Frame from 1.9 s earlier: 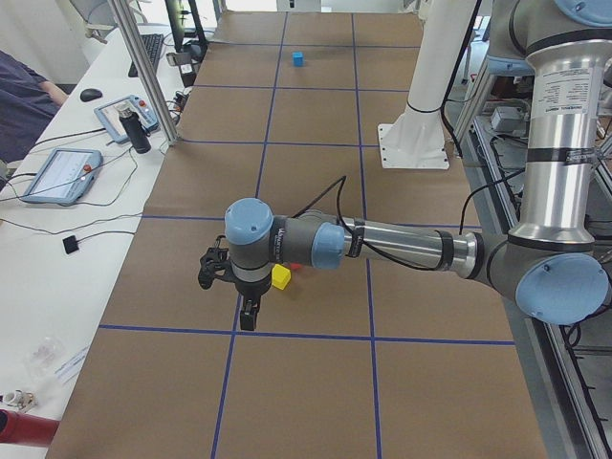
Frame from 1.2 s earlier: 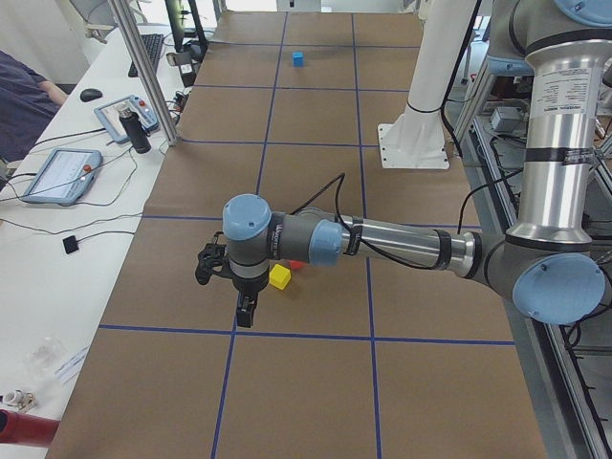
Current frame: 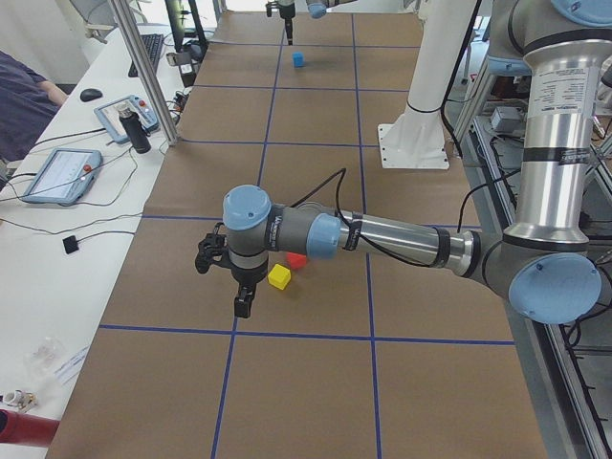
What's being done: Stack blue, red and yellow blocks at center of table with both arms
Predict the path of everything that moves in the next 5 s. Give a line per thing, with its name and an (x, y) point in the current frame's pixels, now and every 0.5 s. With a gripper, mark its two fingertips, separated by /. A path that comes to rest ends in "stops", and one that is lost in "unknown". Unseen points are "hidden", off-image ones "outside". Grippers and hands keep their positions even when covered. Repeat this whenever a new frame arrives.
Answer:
blue block: (297, 59) (297, 59) (297, 60) (293, 59) (286, 69) (279, 90) (273, 110) (276, 124) (279, 134) stops
robot's left gripper: (246, 314)/(256, 282) (246, 314)/(256, 281) (245, 313)/(255, 281) (245, 313)/(255, 281) (245, 314)/(256, 282) (247, 316)/(257, 284) (247, 316)/(257, 284) (245, 312)/(255, 281) (243, 311)/(253, 279) (243, 310)/(253, 278) (240, 297)/(252, 266)
robot's right gripper: (289, 43)/(288, 34) (294, 54)/(293, 45) (299, 60)/(296, 52) (298, 61)/(296, 56) (278, 61)/(276, 56) (260, 80)/(259, 74) (271, 114)/(271, 106) (279, 135)/(279, 128) (281, 139)/(282, 131) (283, 141)/(284, 134) (280, 141)/(282, 129)

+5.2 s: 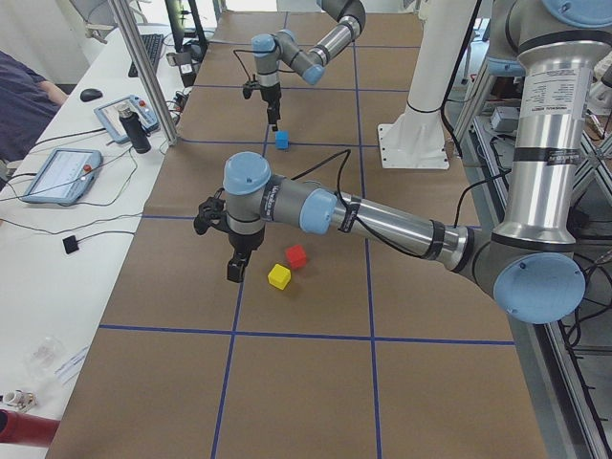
red block: (295, 256) (295, 256) (295, 256) (295, 256) (295, 256) (295, 254) (295, 251) (295, 246) (281, 182) (276, 151) (276, 135)
robot's left gripper: (239, 278)/(252, 249) (247, 240)/(255, 214) (270, 234)/(267, 209) (292, 249)/(285, 227) (298, 259)/(291, 237) (297, 265)/(290, 244) (297, 266)/(292, 248) (296, 254)/(292, 242) (279, 191)/(277, 181) (275, 142)/(276, 133) (272, 135)/(274, 127)
robot's right gripper: (275, 130)/(277, 118) (262, 92)/(264, 84) (259, 84)/(261, 74) (259, 83)/(261, 74) (260, 84)/(261, 75) (260, 84)/(262, 75) (260, 84)/(262, 75) (260, 84)/(262, 75) (261, 84)/(263, 74) (259, 80)/(261, 70) (256, 70)/(257, 60)

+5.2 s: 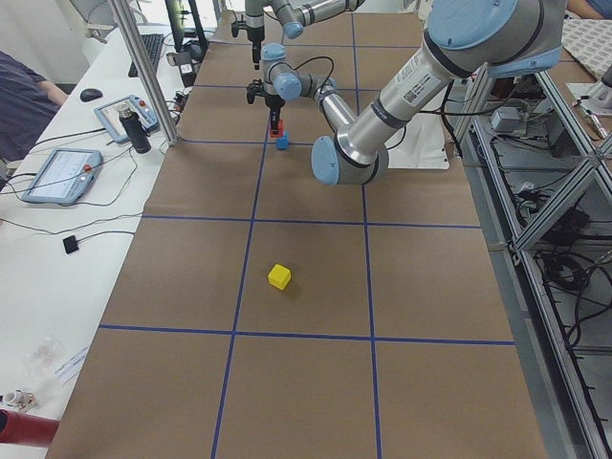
robot's left gripper: (275, 134)/(276, 126) (278, 133)/(279, 125) (278, 135)/(279, 127) (278, 134)/(279, 126) (277, 136)/(279, 123) (271, 122)/(273, 107) (261, 150)/(268, 133) (251, 218)/(265, 199) (258, 267)/(272, 246) (261, 282)/(274, 260) (262, 281)/(274, 259)

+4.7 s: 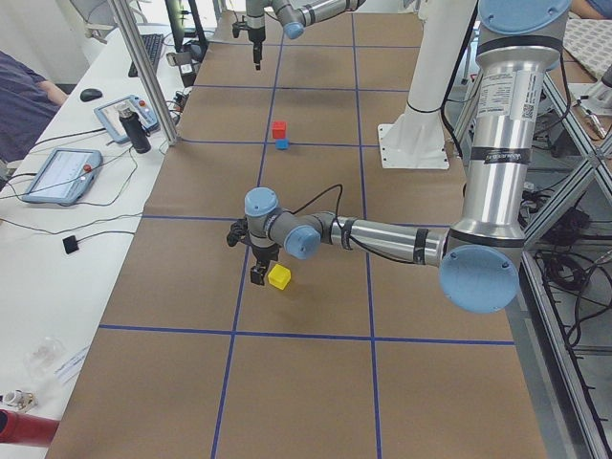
yellow block: (279, 276) (279, 276) (279, 276) (279, 277) (279, 278) (278, 268) (276, 210) (274, 151) (274, 132) (275, 124) (275, 117)
robot's left gripper: (261, 283)/(274, 261) (262, 280)/(274, 258) (268, 285)/(279, 263) (273, 288)/(284, 267) (273, 288)/(285, 267) (280, 288)/(287, 274) (276, 243)/(283, 231) (276, 159)/(278, 148) (283, 117)/(281, 108) (279, 122)/(278, 113) (281, 124)/(280, 116)

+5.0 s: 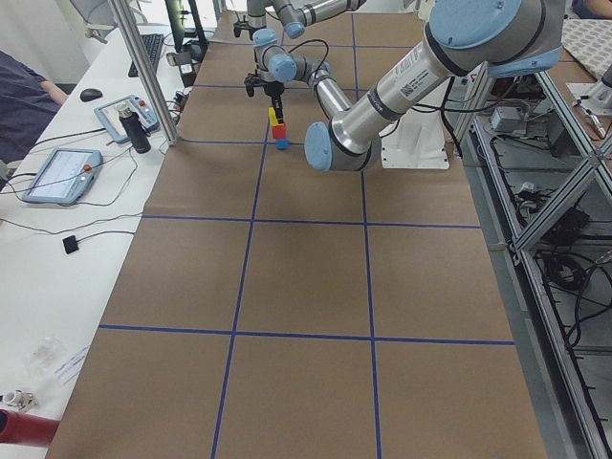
robot's left gripper: (281, 124)/(280, 116) (280, 126)/(279, 118) (280, 125)/(279, 117) (281, 127)/(279, 113) (283, 113)/(282, 99) (273, 133)/(275, 116) (249, 202)/(256, 181) (237, 292)/(251, 263) (238, 324)/(251, 292) (239, 324)/(250, 291) (247, 324)/(257, 293)
robot's right gripper: (259, 69)/(260, 59) (259, 69)/(260, 59) (259, 69)/(260, 59) (259, 69)/(260, 59) (256, 64)/(258, 54) (258, 42)/(258, 33) (275, 18)/(275, 10) (284, 13)/(284, 5) (285, 13)/(287, 7) (285, 7)/(288, 1) (285, 5)/outside

